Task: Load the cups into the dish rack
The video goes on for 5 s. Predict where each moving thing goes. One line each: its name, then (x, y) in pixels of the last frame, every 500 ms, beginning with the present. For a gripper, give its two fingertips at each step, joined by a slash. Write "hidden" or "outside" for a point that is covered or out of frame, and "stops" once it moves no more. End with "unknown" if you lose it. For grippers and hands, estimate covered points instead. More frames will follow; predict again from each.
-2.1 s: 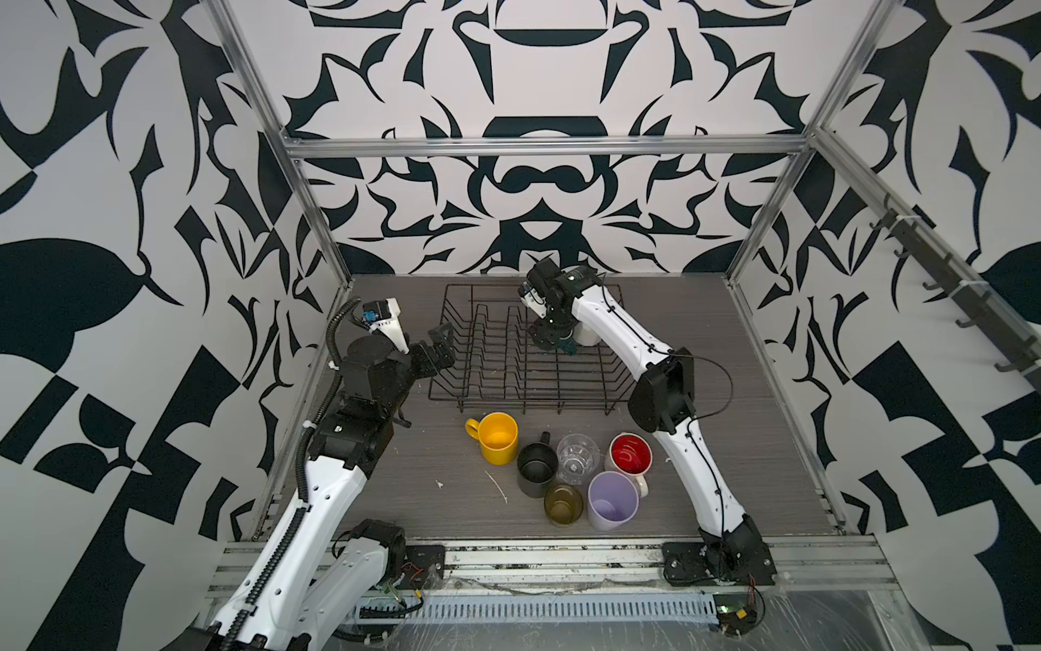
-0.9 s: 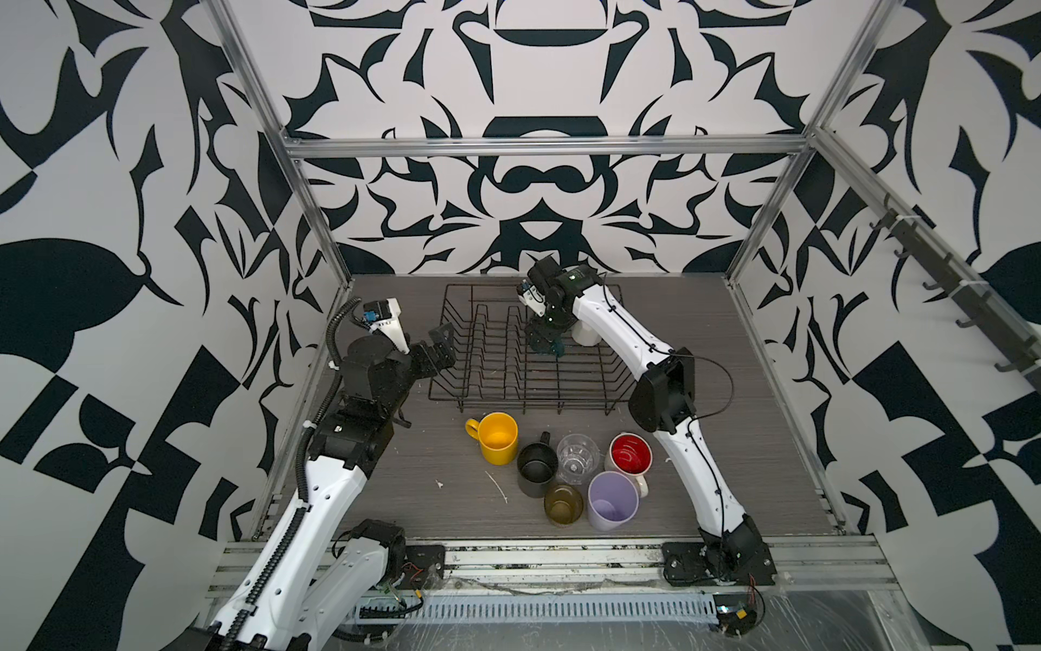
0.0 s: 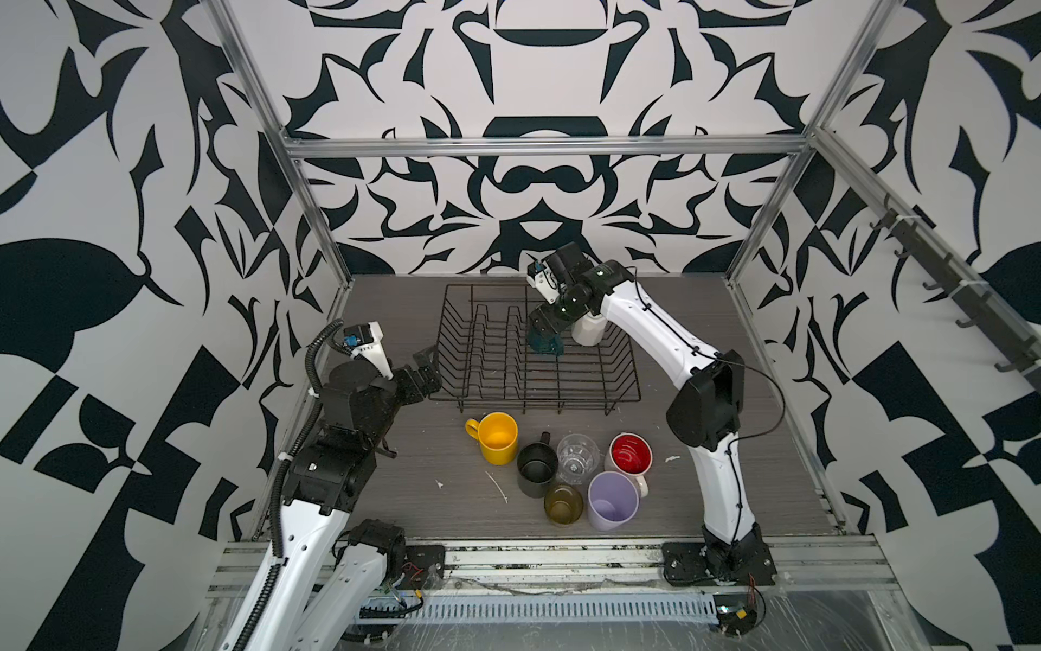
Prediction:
yellow mug: (496, 438) (496, 438) (496, 438) (496, 438) (496, 438) (496, 438) (496, 440) (494, 446) (479, 447) (467, 408) (485, 363)
left gripper: (446, 373)/(433, 348) (454, 397)/(441, 378) (473, 419)/(463, 402) (494, 439)/(488, 422) (496, 439)/(483, 428) (494, 439)/(483, 433) (492, 441)/(484, 438) (487, 447)/(481, 443) (471, 452)/(465, 447) (454, 422)/(449, 416) (471, 370)/(464, 366)
right gripper: (542, 337)/(535, 317) (554, 334)/(548, 313) (560, 335)/(555, 315) (563, 340)/(558, 321) (561, 342)/(556, 322) (563, 343)/(560, 324) (563, 343)/(560, 324) (563, 343)/(560, 324) (562, 343)/(559, 324) (564, 341)/(561, 322) (575, 330)/(576, 310)

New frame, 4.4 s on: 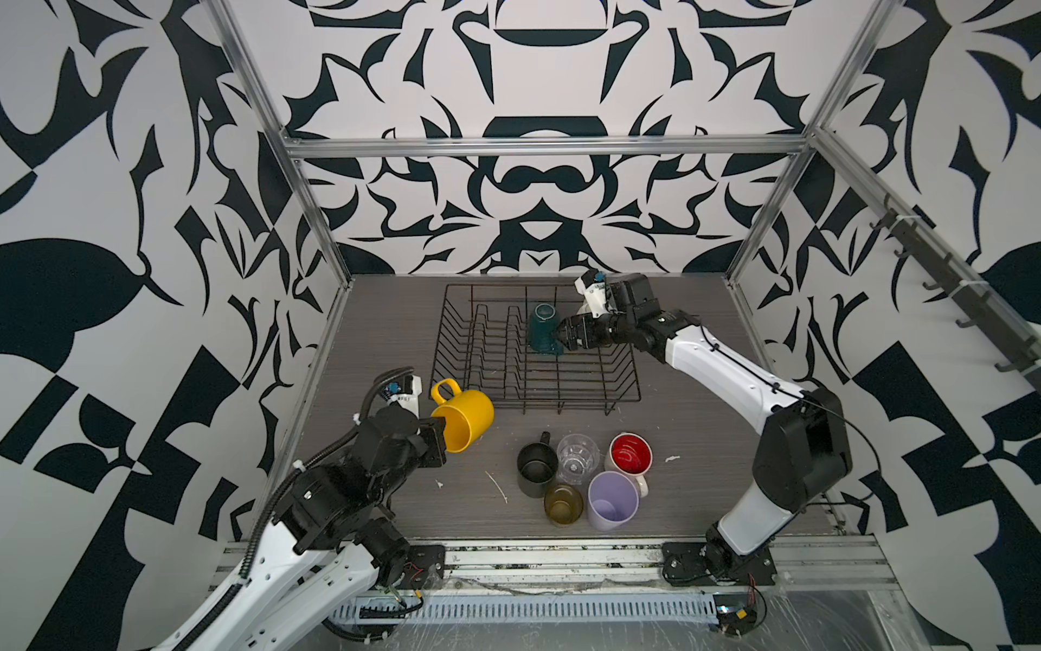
yellow mug: (464, 417) (482, 372) (502, 352) (512, 351) (513, 354) (514, 355) (514, 355) (514, 355) (510, 353) (529, 340) (578, 337)
left gripper: (451, 433)/(446, 426) (467, 380)/(461, 376) (484, 364)/(479, 360) (491, 364)/(486, 359) (491, 366)/(486, 361) (491, 366)/(486, 361) (491, 366)/(486, 361) (491, 366)/(486, 361) (487, 369)/(484, 355) (494, 363)/(484, 343) (492, 347)/(477, 330)
right gripper: (561, 343)/(558, 324) (573, 332)/(573, 312) (572, 331)/(574, 309) (554, 339)/(557, 318) (533, 350)/(538, 330) (521, 360)/(526, 337) (513, 363)/(518, 340) (511, 363)/(516, 340) (504, 360)/(509, 340) (518, 347)/(523, 330) (564, 343)/(569, 327)

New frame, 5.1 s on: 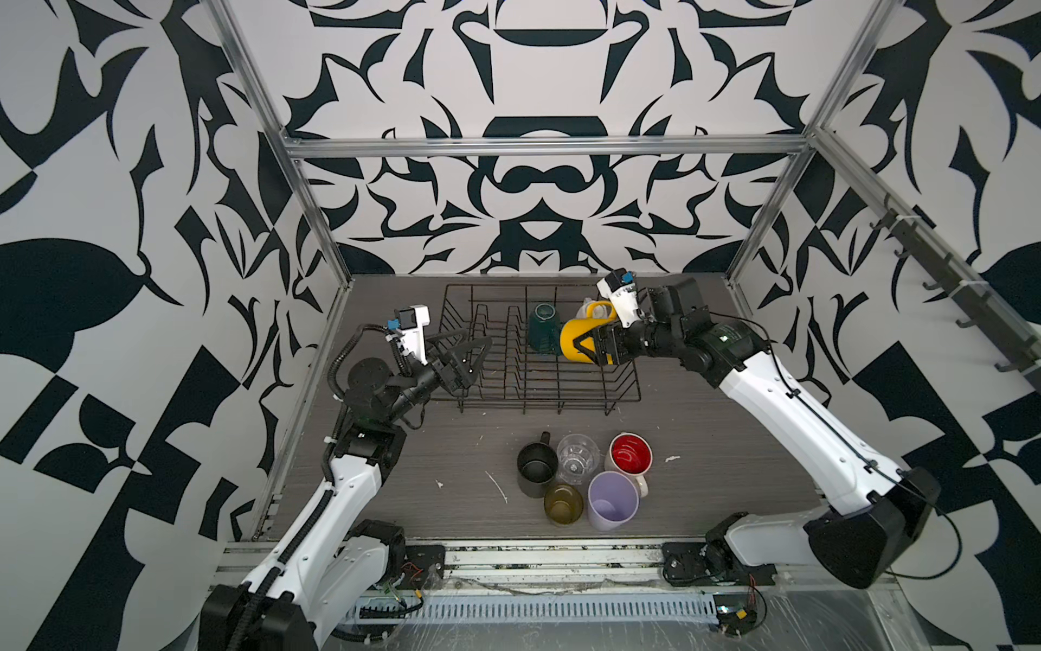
yellow mug: (589, 337) (604, 346) (604, 355) (599, 365) stops
left gripper: (491, 343)/(475, 327) (472, 345)/(460, 327) (465, 345)/(455, 326) stops
right gripper: (574, 343)/(579, 327) (592, 360)/(595, 341) (593, 369)/(600, 350) (586, 375)/(598, 357) (583, 379)/(597, 361) (582, 378)/(597, 361) (579, 376)/(596, 358) (584, 370)/(597, 350) (616, 371)/(610, 349) (638, 424)/(632, 403) (641, 451)/(648, 437)

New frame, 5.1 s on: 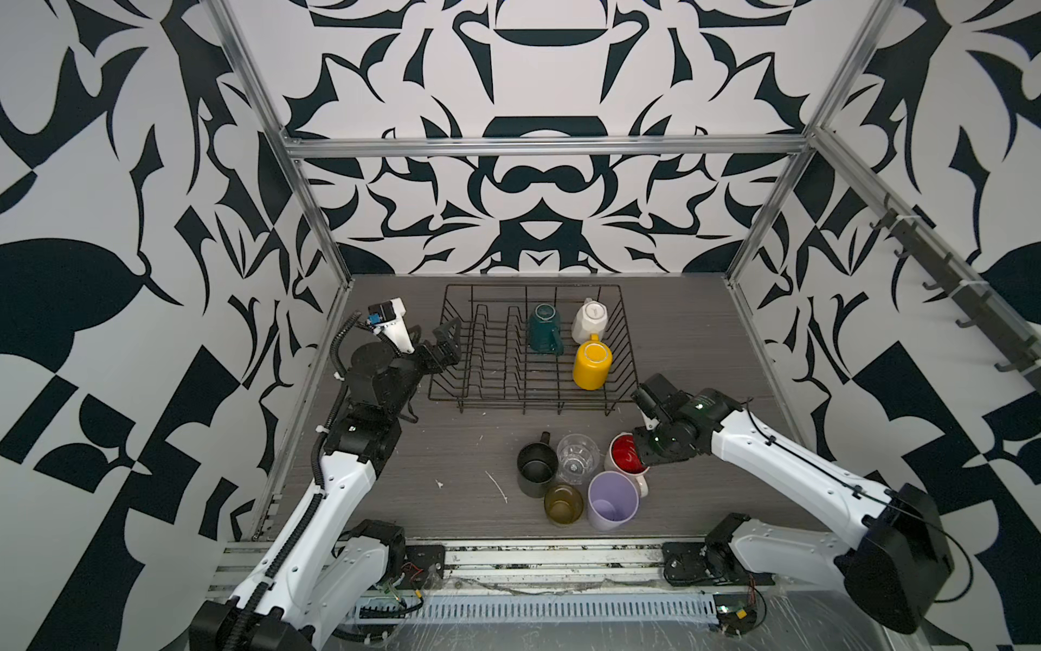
white mug with red interior: (629, 459) (631, 458) (649, 450) (674, 415) (673, 349) (612, 329) (576, 331) (548, 346) (534, 354) (519, 363) (515, 359)
left gripper: (460, 345)/(451, 322) (460, 345)/(451, 322) (463, 344)/(453, 321) (472, 339)/(462, 317) (486, 333)/(475, 312) (503, 343)/(483, 322) (527, 370)/(507, 345) (533, 376)/(512, 352) (532, 384)/(513, 357) stops
right gripper: (641, 456)/(651, 443) (640, 457)/(651, 449) (656, 452)/(665, 447) (681, 422)/(688, 415) (684, 359)/(689, 351) (629, 330)/(634, 324) (593, 328)/(597, 321) (567, 341)/(571, 334) (554, 347)/(557, 340) (541, 355)/(543, 346) (538, 351)/(539, 343)

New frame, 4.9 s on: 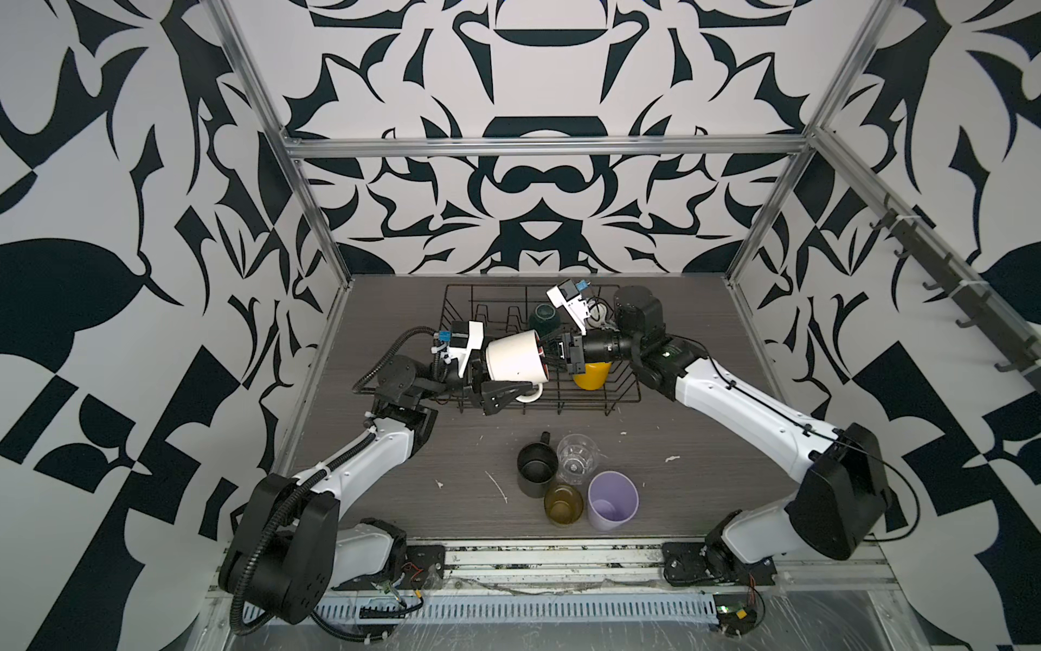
white mug with red interior: (516, 360) (514, 356) (513, 356) (517, 358) (519, 333) (525, 317) (535, 323) (543, 334) (545, 345) (546, 353) (547, 361)
left gripper: (530, 387)/(512, 360) (530, 382)/(513, 358) (531, 381)/(515, 357) (534, 383)/(519, 358) (536, 353)/(520, 331) (543, 330)/(531, 313) (550, 335)/(543, 316) (556, 345)/(550, 326) (556, 356)/(551, 337) (554, 365)/(550, 344) (553, 373)/(550, 352)
right gripper: (538, 352)/(540, 343) (535, 350)/(537, 342) (536, 349)/(538, 337) (544, 345)/(546, 327) (574, 328)/(580, 311) (599, 337)/(603, 319) (615, 345)/(616, 326) (617, 350)/(619, 331) stops

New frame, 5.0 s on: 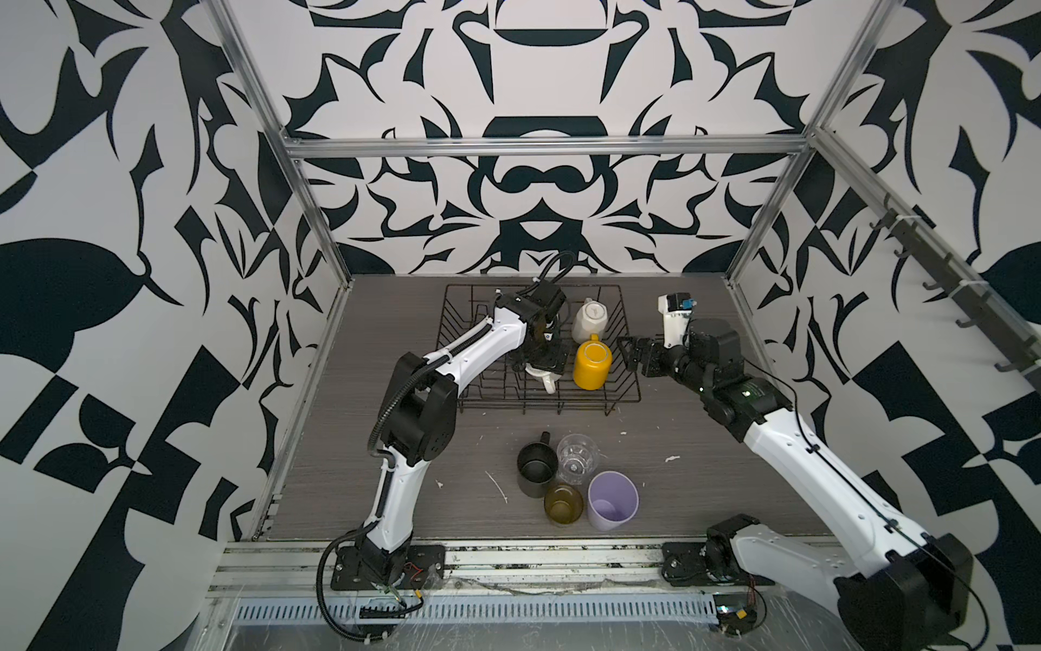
left gripper: (553, 373)/(550, 352) (550, 377)/(547, 354) (550, 378)/(547, 355) (552, 374)/(548, 350) (556, 369)/(550, 344) (559, 364)/(553, 338) (544, 354)/(538, 333) (480, 335)/(468, 311) (454, 340)/(439, 315) (447, 343)/(431, 317) (443, 343)/(425, 317)
right gripper: (620, 356)/(621, 339) (621, 356)/(623, 339) (621, 356)/(623, 339) (621, 357)/(623, 339) (620, 357)/(622, 341) (620, 358)/(621, 342) (603, 369)/(604, 352) (571, 412)/(562, 395) (553, 441)/(542, 427) (545, 452)/(535, 438) (535, 454)/(528, 444)

